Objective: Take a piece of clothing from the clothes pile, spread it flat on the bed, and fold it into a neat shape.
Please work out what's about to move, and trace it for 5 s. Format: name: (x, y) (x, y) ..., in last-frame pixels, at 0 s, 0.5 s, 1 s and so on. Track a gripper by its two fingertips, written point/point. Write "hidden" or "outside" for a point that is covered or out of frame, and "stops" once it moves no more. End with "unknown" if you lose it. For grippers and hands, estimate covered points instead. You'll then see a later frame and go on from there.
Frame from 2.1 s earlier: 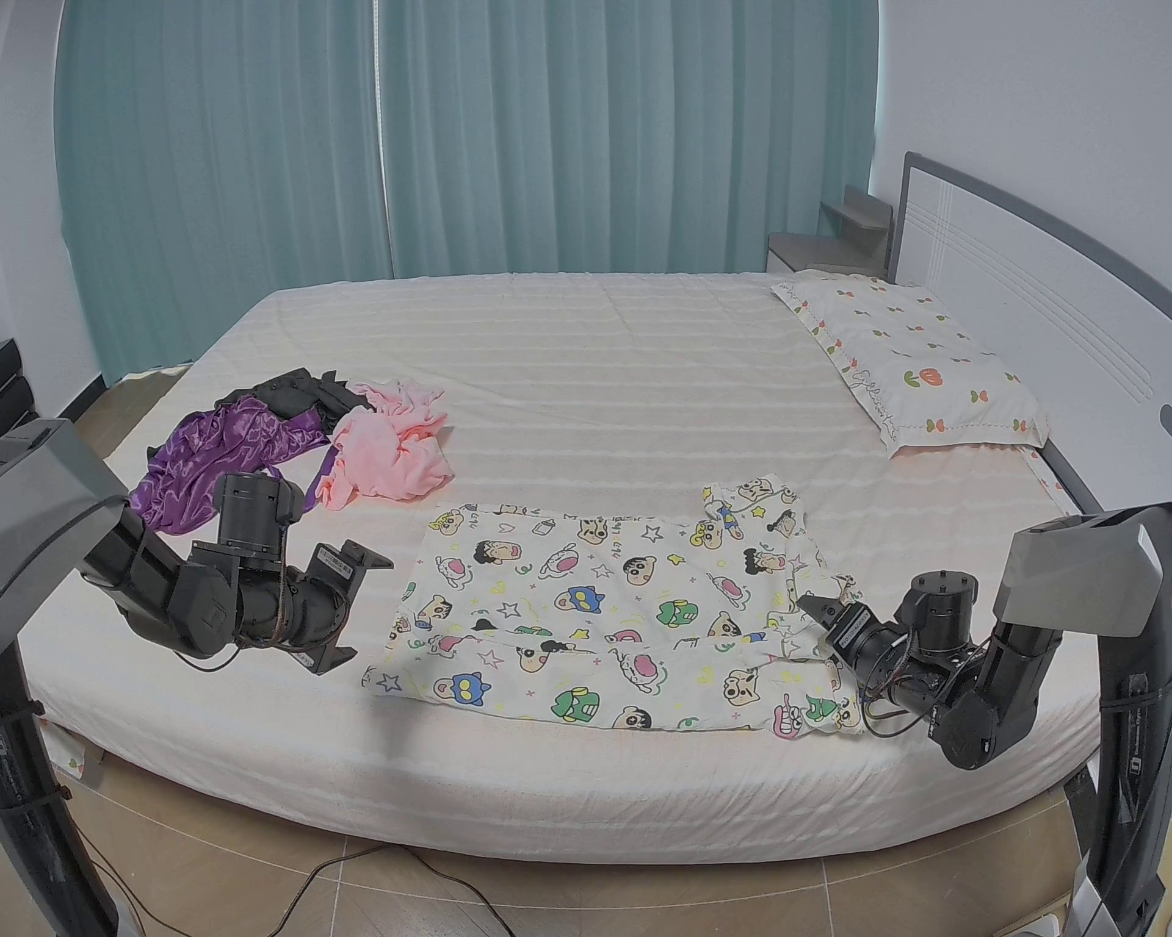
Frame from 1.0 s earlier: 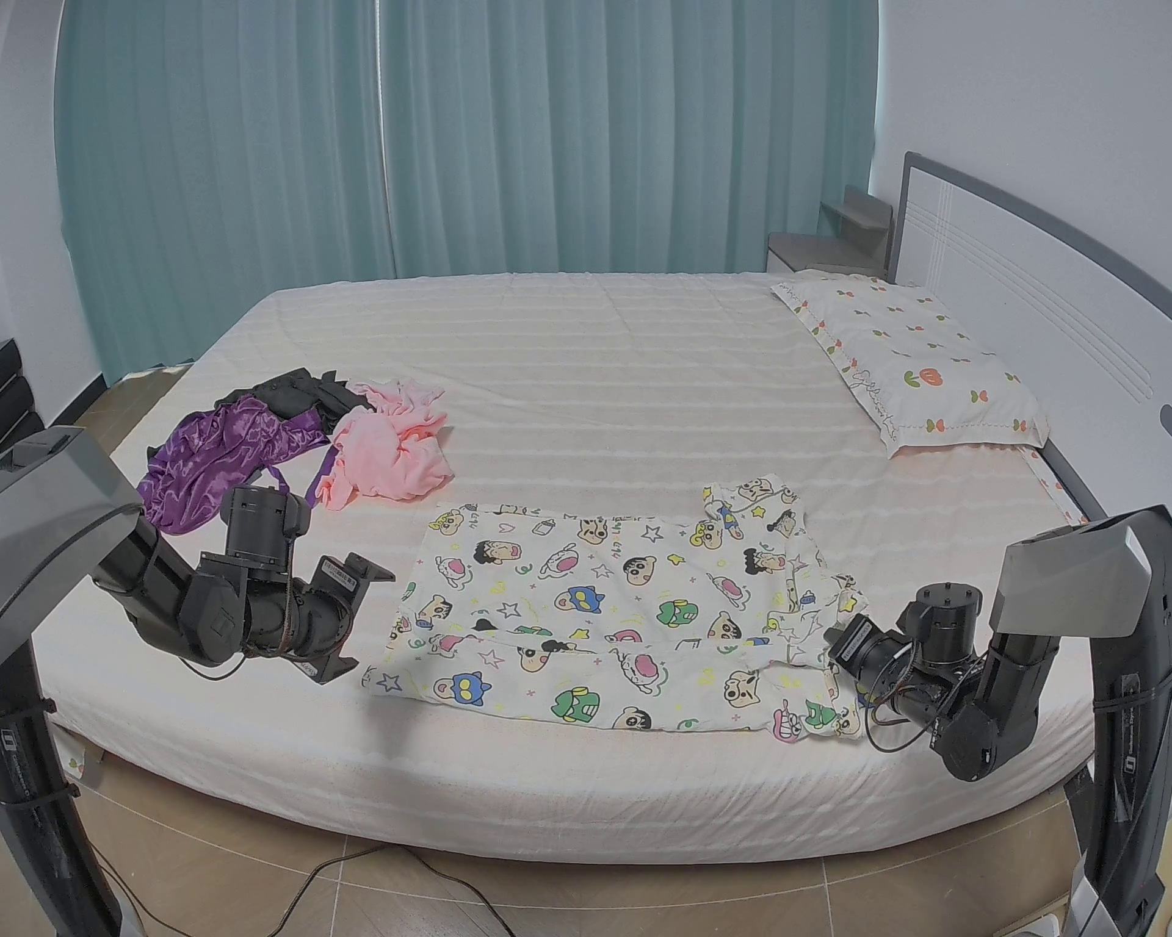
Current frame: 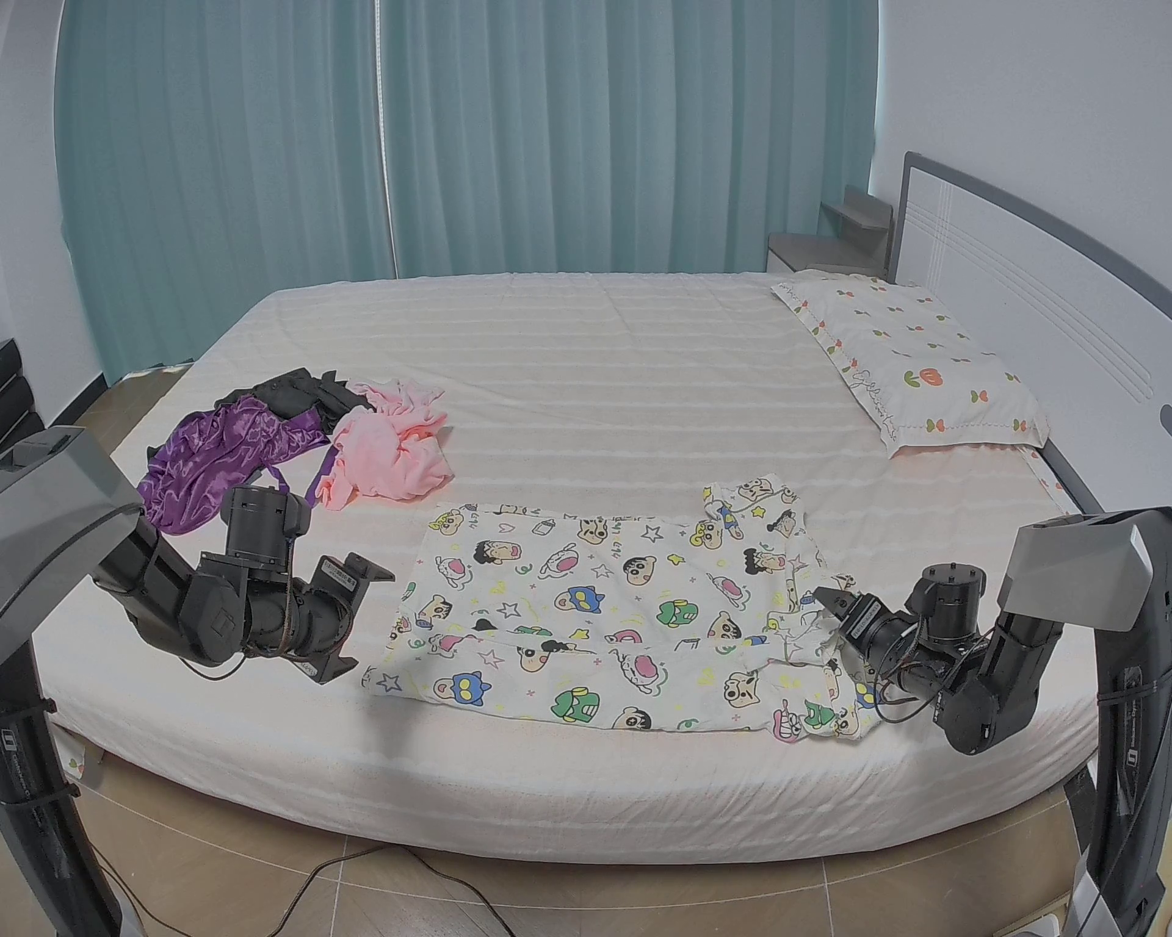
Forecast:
robot's right gripper: (819, 593)/(863, 637) (840, 623)/(843, 625) (843, 614)/(845, 616) (833, 586)/(836, 588) (841, 562)/(844, 564) (840, 550)/(843, 552) (845, 609)/(849, 610) (815, 640)/(881, 668) (801, 614)/(855, 666) (793, 624)/(853, 657) (783, 630)/(849, 652)

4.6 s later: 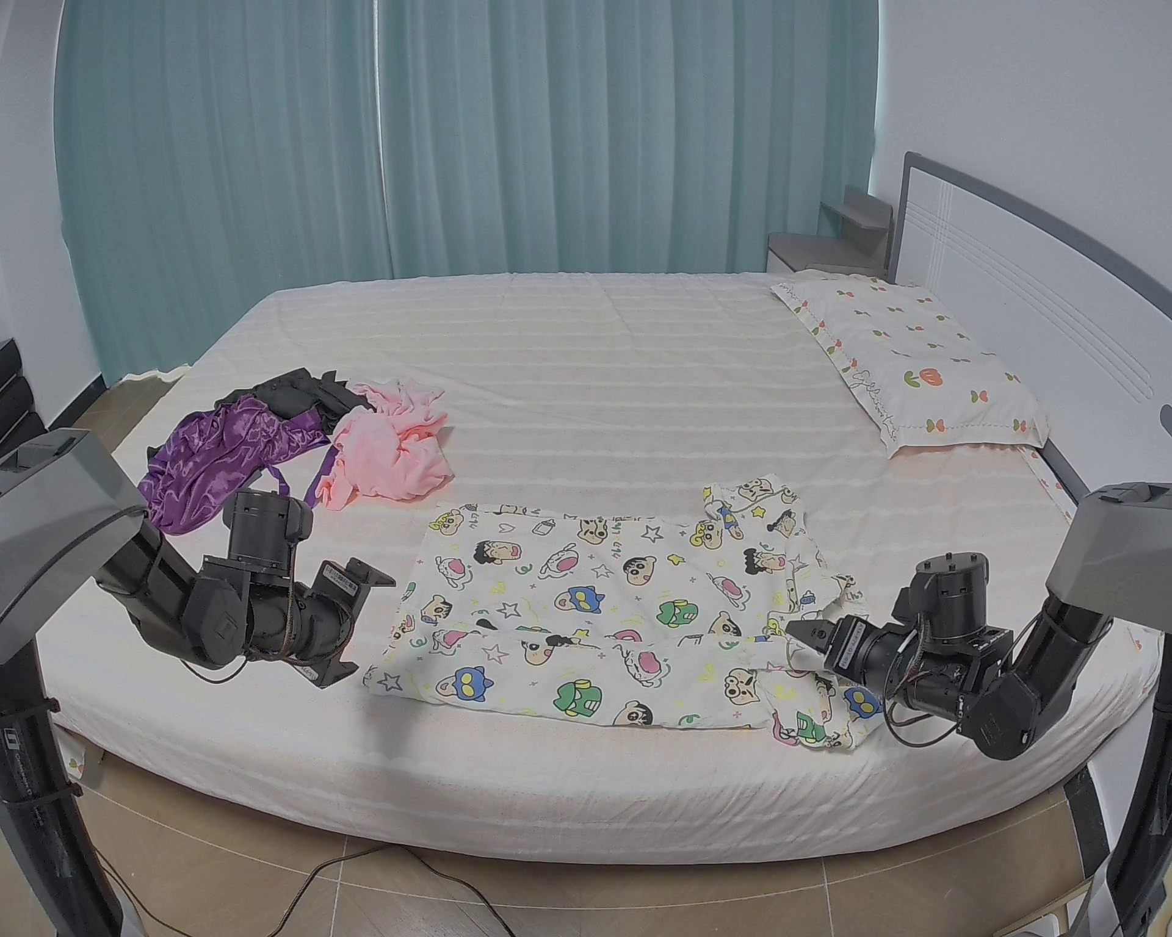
robot's right gripper: (790, 632)/(852, 661) (782, 632)/(848, 654) (803, 641)/(823, 646) (809, 637)/(812, 638) (790, 650)/(794, 650) (778, 605)/(781, 606) (803, 540)/(806, 541) (803, 525)/(806, 526) (806, 590)/(810, 590) (794, 671)/(797, 671) (747, 707)/(836, 714)

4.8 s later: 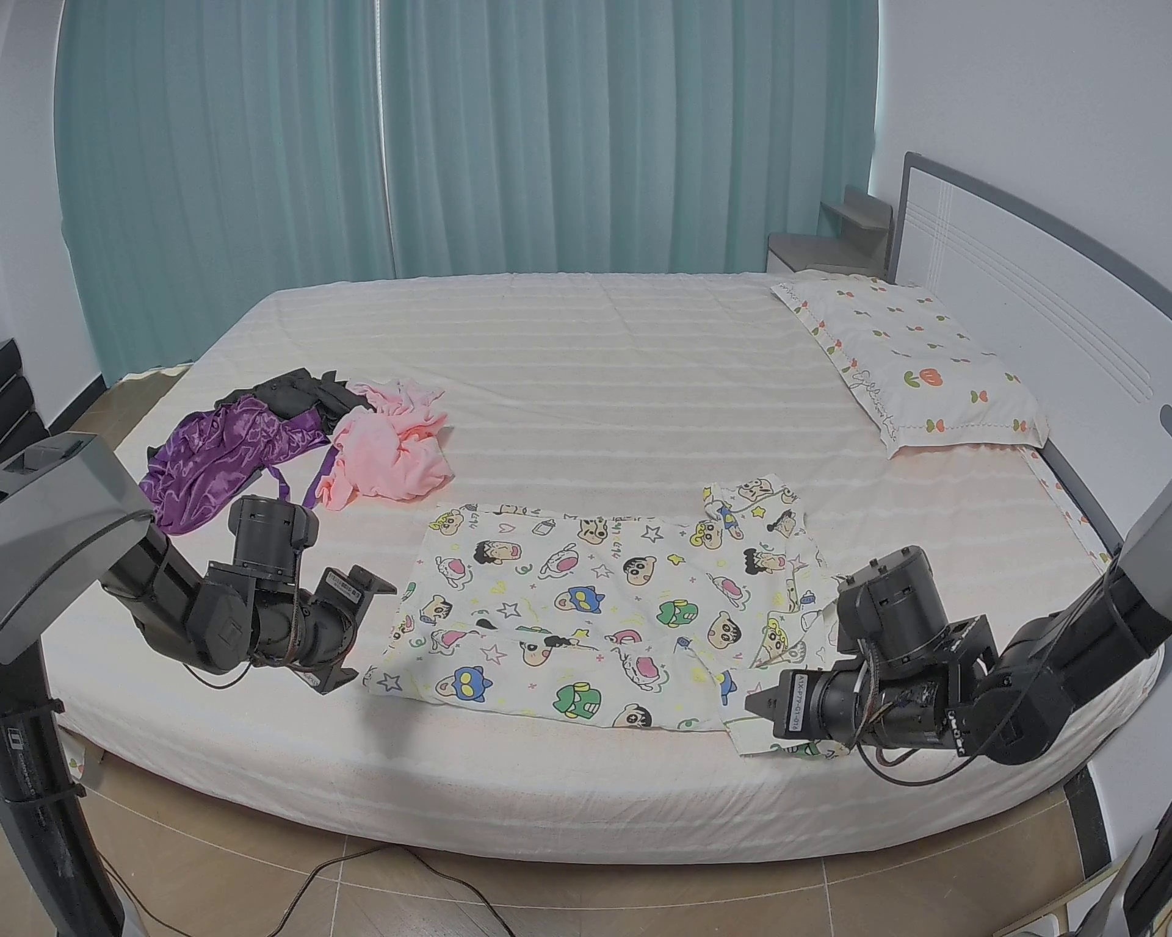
white cartoon-print shirt: (632, 624) (632, 624) (632, 624) (632, 624) (632, 623) (632, 623) (632, 621) (633, 617) (634, 619) (634, 628) (633, 668)
robot's left gripper: (356, 671)/(393, 594) (356, 671)/(393, 595) (364, 664)/(399, 588) (375, 675)/(409, 597) (378, 677)/(411, 599) (378, 678)/(412, 600) (378, 685)/(417, 612) (375, 681)/(413, 607) (377, 673)/(415, 598) (382, 655)/(407, 569) (381, 666)/(410, 583)
robot's right gripper: (743, 704)/(817, 709) (784, 675)/(859, 692) (798, 664)/(856, 675) (795, 667)/(847, 671) (792, 684)/(833, 682) (824, 661)/(826, 661) (837, 629)/(839, 629) (841, 623)/(843, 623) (844, 591)/(892, 608) (891, 562)/(931, 608) (880, 576)/(920, 621)

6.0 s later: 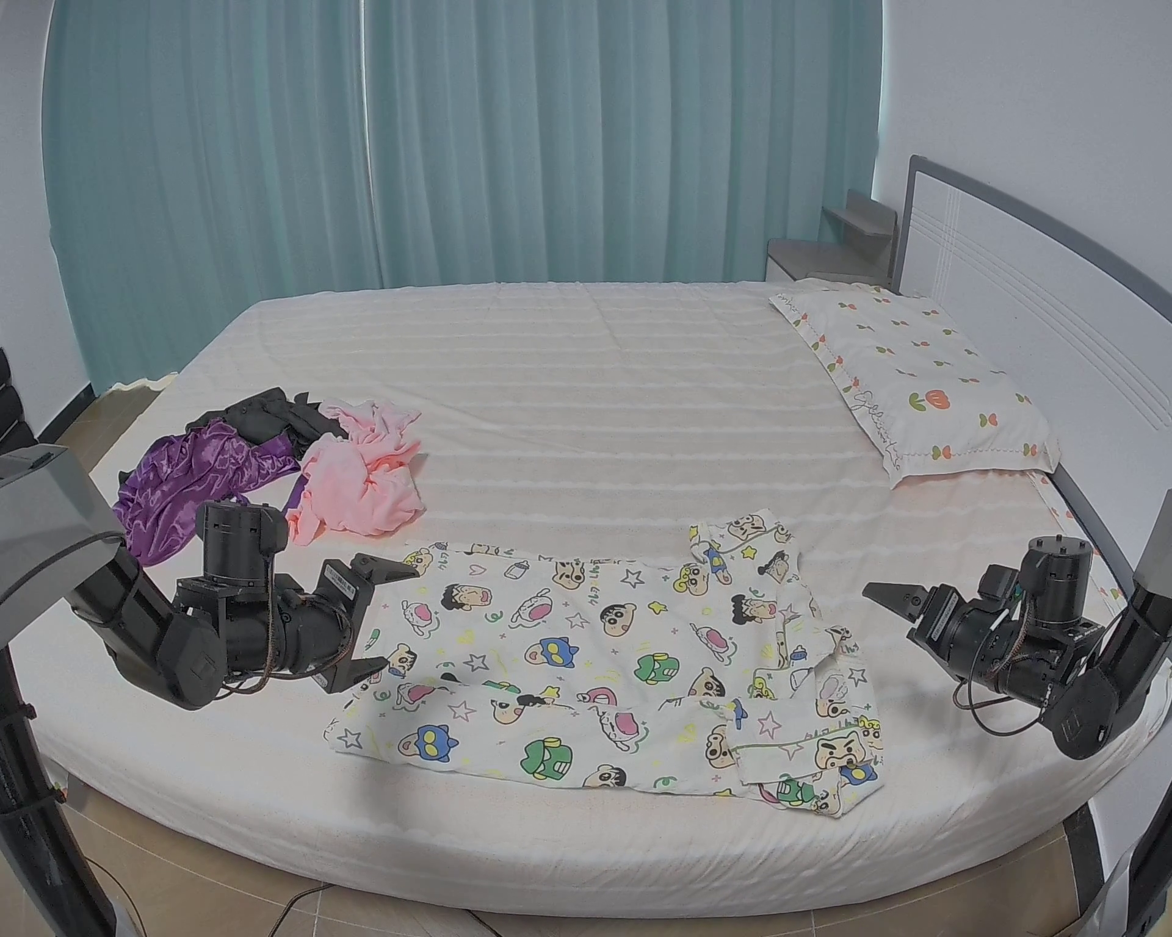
white cartoon-print shirt: (610, 674) (610, 685) (611, 697) (612, 708) (657, 708) (672, 716) (674, 729) (675, 743) (676, 758) stops
robot's left gripper: (383, 658)/(411, 575) (382, 656)/(410, 574) (381, 643)/(406, 559) (381, 643)/(406, 558) (382, 644)/(406, 560) (388, 645)/(418, 565) (387, 643)/(420, 564) (381, 614)/(445, 569) (404, 656)/(469, 635) (422, 643)/(483, 622) (448, 632)/(451, 631)
robot's right gripper: (868, 591)/(910, 633) (865, 594)/(908, 637) (858, 605)/(903, 646) (858, 607)/(902, 647) (857, 607)/(901, 647) (855, 609)/(900, 649) (851, 613)/(896, 652) (848, 619)/(895, 656) (844, 634)/(893, 666) (839, 638)/(888, 669) (840, 621)/(890, 652)

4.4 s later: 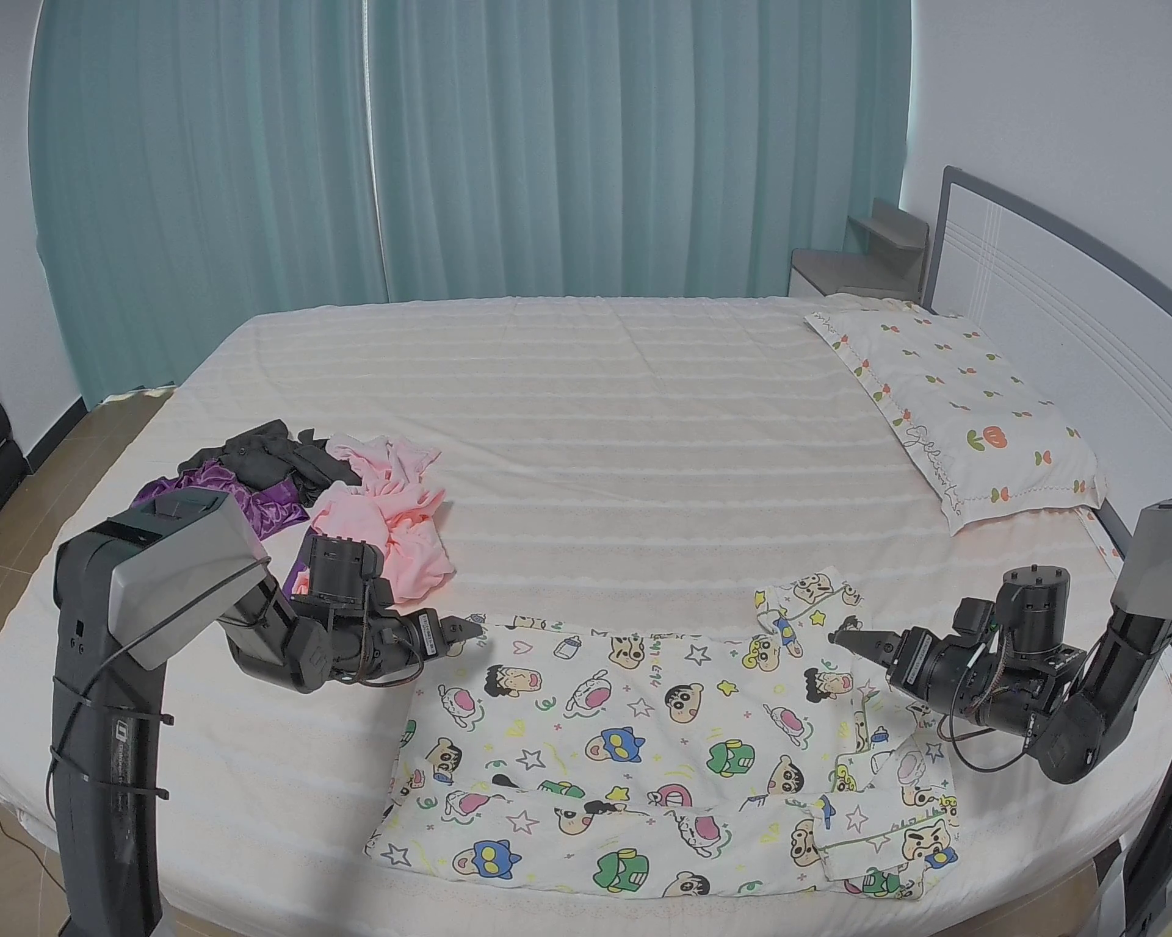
robot's left gripper: (418, 648)/(479, 628) (452, 634)/(459, 632) (427, 615)/(430, 614) (415, 609)/(418, 608) (404, 620)/(441, 606) (425, 632)/(486, 611) (459, 632)/(470, 628) (453, 631)/(456, 630) (449, 634)/(452, 633) (444, 624)/(447, 623) (440, 602)/(443, 601)
robot's right gripper: (839, 637)/(889, 668) (839, 631)/(889, 662) (833, 601)/(886, 630) (824, 592)/(882, 617) (819, 602)/(876, 626) (821, 608)/(878, 632) (820, 609)/(877, 632) (804, 608)/(858, 630) (827, 622)/(830, 623) (840, 595)/(842, 596) (854, 580)/(856, 581)

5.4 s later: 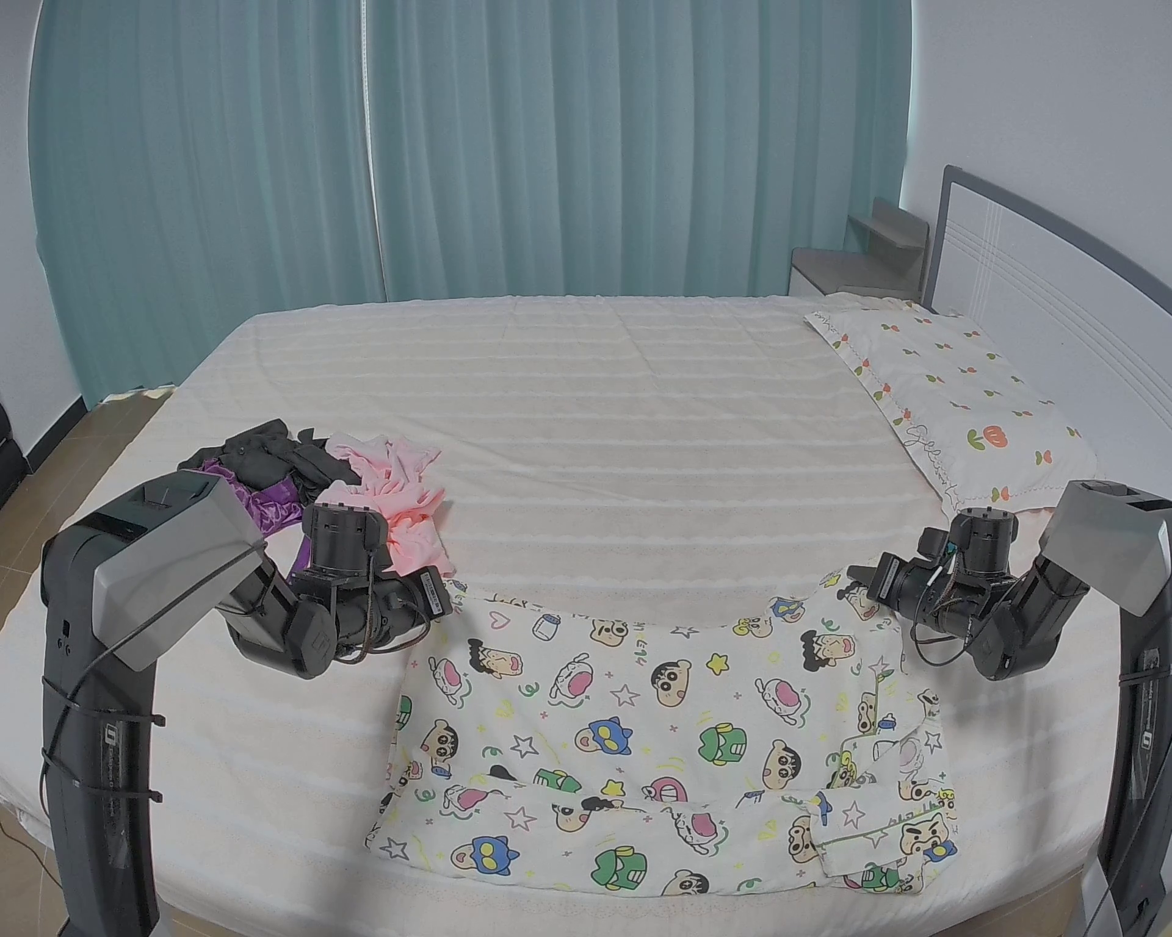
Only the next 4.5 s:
white cartoon-print shirt: (670, 747) (670, 748) (670, 747) (671, 753) (672, 774) (674, 798) stops
robot's left gripper: (439, 595)/(442, 594) (436, 598)/(439, 597) (429, 597)/(432, 596) (415, 610)/(418, 608) (405, 649)/(408, 648) (401, 709)/(404, 709) (409, 759)/(414, 759) (365, 757)/(438, 755) (324, 729)/(367, 673) (317, 714)/(350, 648)
robot's right gripper: (852, 568)/(854, 569) (854, 571)/(856, 572) (864, 567)/(866, 568) (875, 586)/(877, 586) (885, 631)/(887, 632) (879, 739)/(881, 738) (893, 745)/(895, 744) (875, 753)/(921, 739) (942, 695)/(987, 693) (862, 664)/(913, 667)

